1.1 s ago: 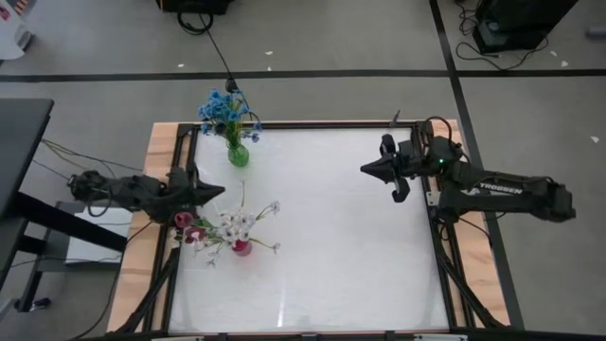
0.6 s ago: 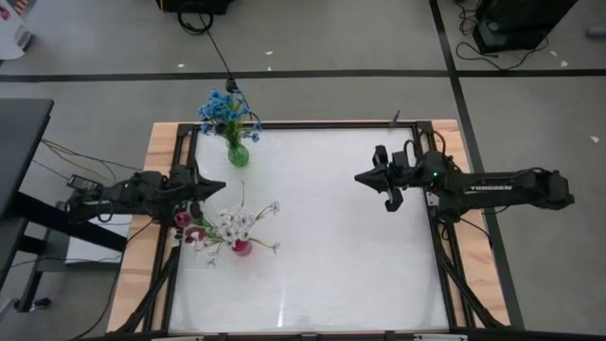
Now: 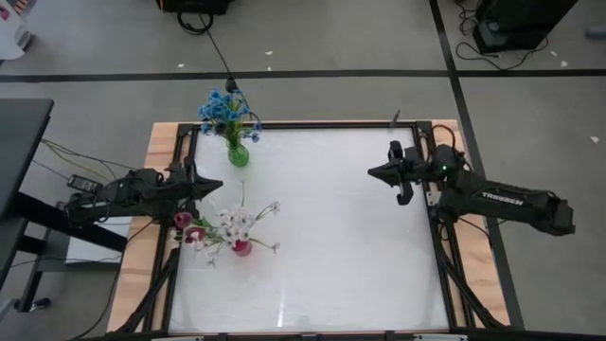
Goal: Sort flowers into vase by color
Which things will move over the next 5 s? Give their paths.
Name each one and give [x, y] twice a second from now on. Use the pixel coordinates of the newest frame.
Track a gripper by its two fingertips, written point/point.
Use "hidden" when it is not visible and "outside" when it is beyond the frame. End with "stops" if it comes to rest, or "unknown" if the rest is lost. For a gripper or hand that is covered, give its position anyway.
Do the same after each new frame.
robot's left gripper: [223, 184]/[223, 184] [223, 183]/[223, 183] [223, 182]/[223, 182] [223, 182]/[223, 182] [233, 187]/[233, 187] [236, 189]/[236, 189] stops
robot's right gripper: [368, 172]/[368, 172] [372, 179]/[372, 179] [379, 176]/[379, 176] [386, 179]/[386, 179] [378, 190]/[378, 190] stops

